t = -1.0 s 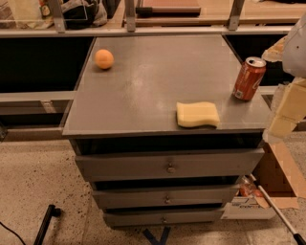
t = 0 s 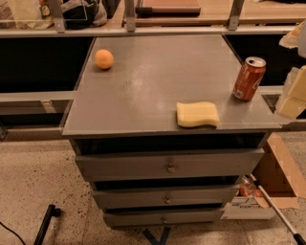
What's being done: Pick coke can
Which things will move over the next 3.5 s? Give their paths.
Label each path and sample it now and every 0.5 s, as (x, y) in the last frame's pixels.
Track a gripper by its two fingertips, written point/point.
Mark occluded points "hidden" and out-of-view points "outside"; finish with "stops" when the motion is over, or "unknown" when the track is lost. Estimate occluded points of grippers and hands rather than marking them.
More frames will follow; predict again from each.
robot gripper: (280, 120)/(282, 43) (280, 98)/(292, 30) (275, 85)/(290, 25) (266, 88)/(280, 34) (257, 91)/(271, 42) (250, 92)/(262, 51) (245, 88)/(252, 63) (246, 85)/(252, 62)

